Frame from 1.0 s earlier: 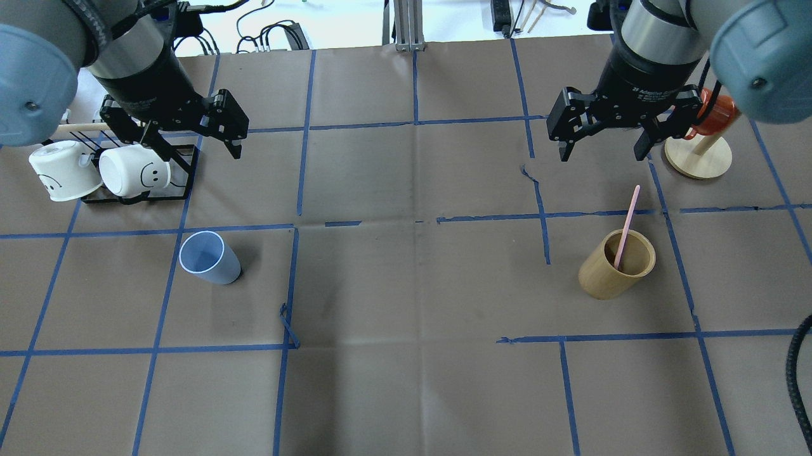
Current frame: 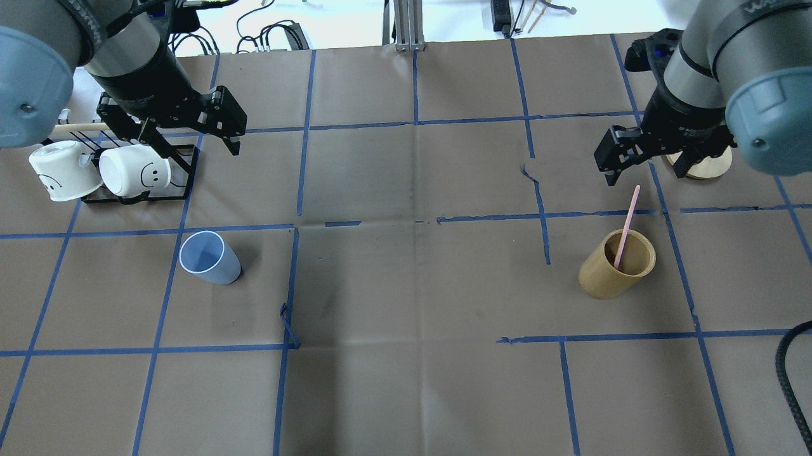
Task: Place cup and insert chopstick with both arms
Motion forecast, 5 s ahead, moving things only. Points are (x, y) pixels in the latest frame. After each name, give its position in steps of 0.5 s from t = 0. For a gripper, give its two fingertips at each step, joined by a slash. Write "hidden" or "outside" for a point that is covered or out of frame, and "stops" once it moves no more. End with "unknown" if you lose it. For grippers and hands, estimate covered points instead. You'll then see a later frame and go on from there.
light blue cup: (211, 257) (211, 257) (211, 257) (211, 257) (212, 259) (219, 256) (231, 243) (291, 211) (357, 205) (385, 206) (401, 207)
pink chopstick: (624, 236) (624, 236) (624, 236) (624, 236) (628, 236) (632, 209) (636, 169) (598, 146) (585, 146) (584, 151) (583, 157)
robot's left gripper: (172, 153)/(236, 150) (163, 162)/(226, 157) (175, 204)/(231, 197) (209, 249)/(258, 243) (222, 269)/(259, 264) (236, 262)/(242, 262) (245, 243)/(248, 242) (306, 205)/(309, 204) (375, 199)/(377, 198) (411, 202)/(414, 201) (420, 206)/(423, 205)
robot's right gripper: (610, 180)/(674, 173) (633, 196)/(692, 189) (616, 200)/(671, 196) (613, 197)/(653, 194) (631, 191)/(635, 190) (643, 150)/(646, 150) (649, 101)/(653, 101) (595, 73)/(600, 73) (586, 77)/(591, 77) (585, 81)/(590, 81) (584, 92)/(588, 92)

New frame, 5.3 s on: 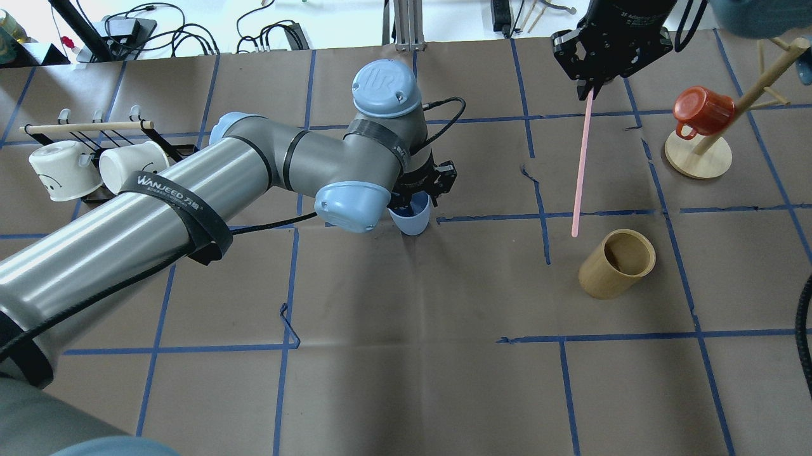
pink chopstick: (582, 161) (577, 153) (573, 145) (500, 108) (421, 115) (413, 143) (414, 166) (414, 175) stops
robot's left gripper: (415, 207)/(429, 203) (391, 189)/(439, 173) (337, 162)/(390, 144) (256, 157)/(315, 148) (233, 153)/(292, 148) (226, 154)/(287, 148) stops
robot's right gripper: (583, 95)/(588, 95) (583, 94)/(588, 94) (565, 73)/(569, 73) (465, 35)/(469, 34) (411, 54)/(415, 54) (415, 92)/(419, 92) (416, 109)/(420, 110) (397, 82)/(446, 86) (488, 75)/(556, 73) (567, 123)/(639, 120) (564, 131)/(635, 132)

